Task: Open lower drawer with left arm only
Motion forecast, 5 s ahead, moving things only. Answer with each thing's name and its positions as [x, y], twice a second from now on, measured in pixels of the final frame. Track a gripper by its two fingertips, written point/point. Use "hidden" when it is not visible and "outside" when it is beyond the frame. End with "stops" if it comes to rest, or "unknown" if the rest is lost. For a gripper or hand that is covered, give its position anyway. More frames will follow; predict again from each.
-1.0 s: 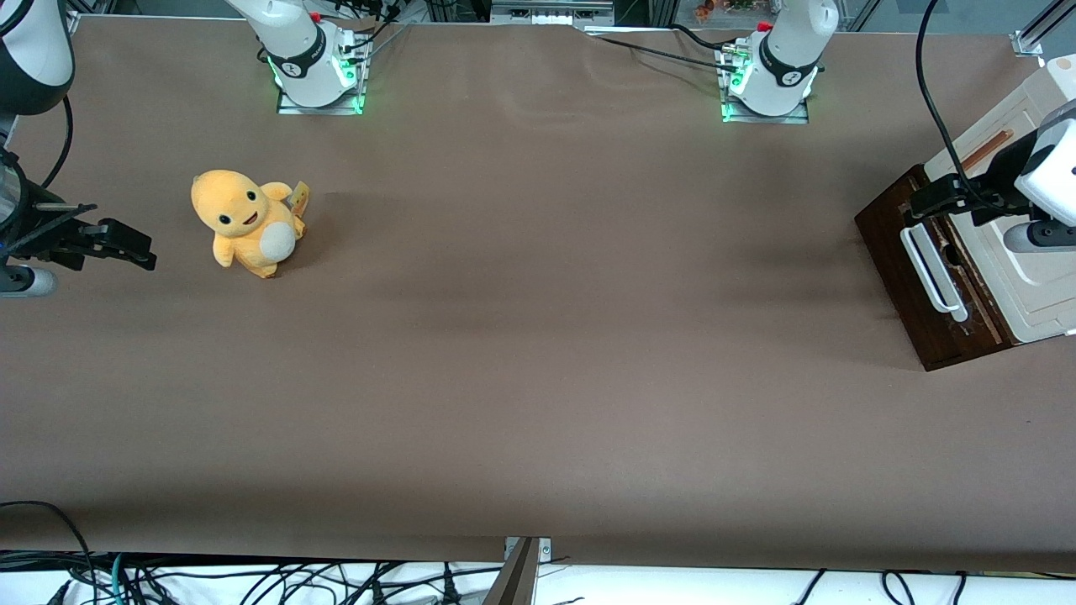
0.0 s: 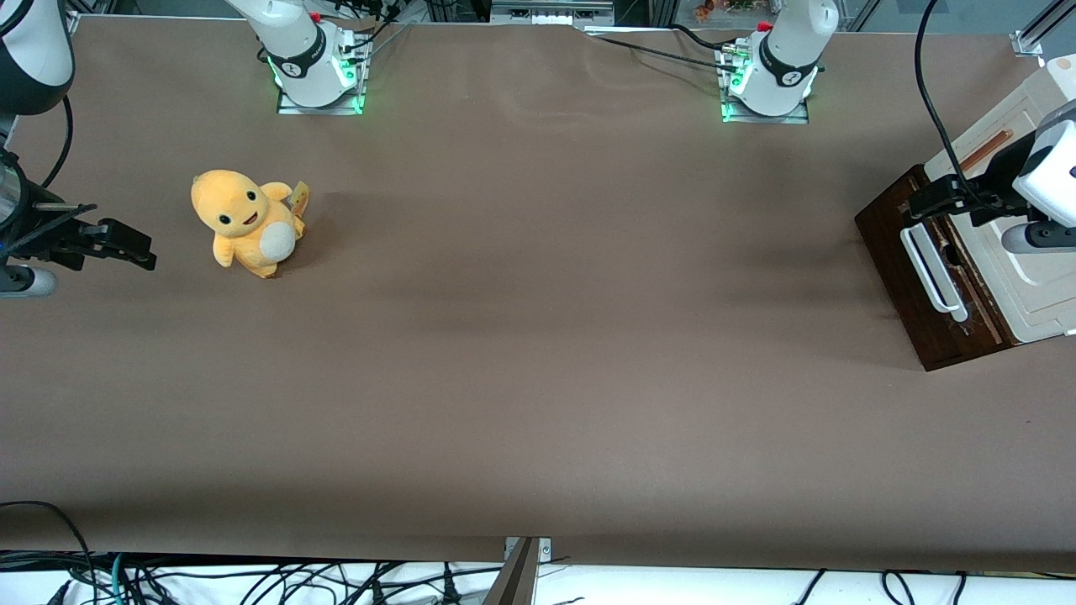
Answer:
wooden drawer with white handle: [965, 269] [965, 269] [965, 269] [965, 269] [965, 269] [965, 269] [965, 269] [965, 269] [965, 269] [947, 270] [929, 272]
gripper: [905, 221]/[968, 219] [905, 221]/[968, 219] [905, 221]/[968, 219] [892, 228]/[954, 225] [827, 267]/[881, 250] [829, 284]/[883, 270] [870, 277]/[920, 269] [899, 278]/[945, 274] [922, 274]/[943, 272] [924, 274]/[936, 273] [886, 282]/[898, 281]

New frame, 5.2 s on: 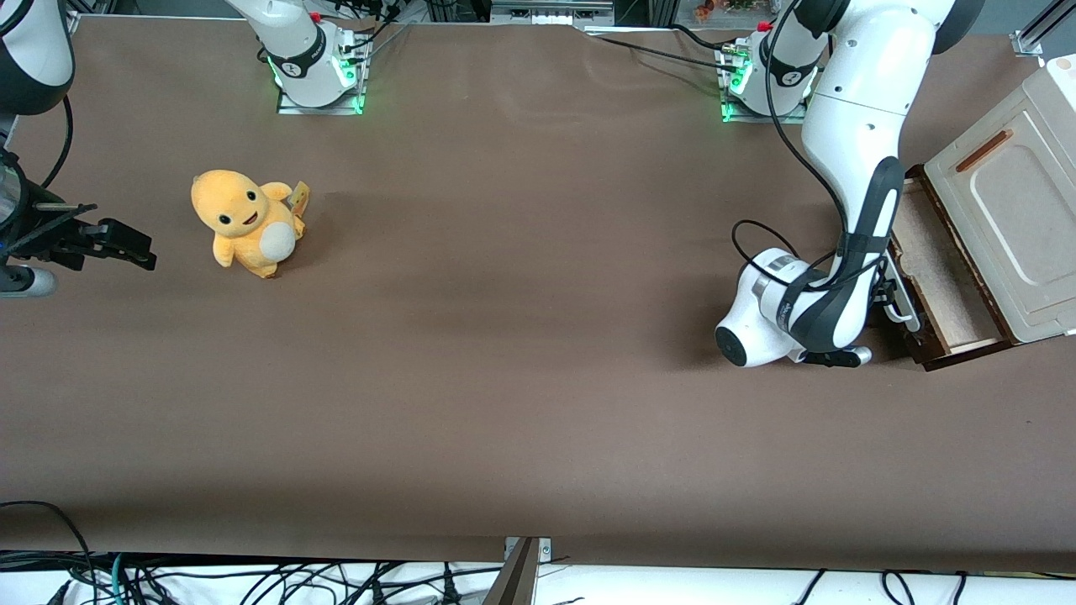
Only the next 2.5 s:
gripper: [883, 283]/[895, 282] [850, 289]/[888, 286] [793, 314]/[846, 300] [830, 319]/[884, 296] [889, 295]/[948, 286] [934, 227]/[1000, 227]

